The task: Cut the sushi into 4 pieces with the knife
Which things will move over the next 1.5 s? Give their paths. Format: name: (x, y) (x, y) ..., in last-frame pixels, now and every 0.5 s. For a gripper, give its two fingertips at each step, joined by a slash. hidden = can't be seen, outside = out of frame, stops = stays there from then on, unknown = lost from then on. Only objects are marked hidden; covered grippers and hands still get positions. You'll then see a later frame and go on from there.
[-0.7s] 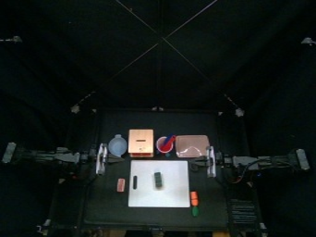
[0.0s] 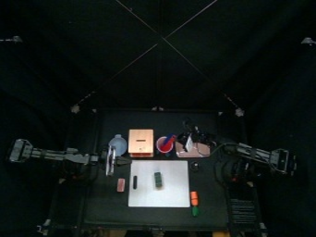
robot's right gripper: (178, 144)/(178, 144) (173, 138)/(179, 132) (172, 141)/(178, 135) (171, 142)/(177, 136)

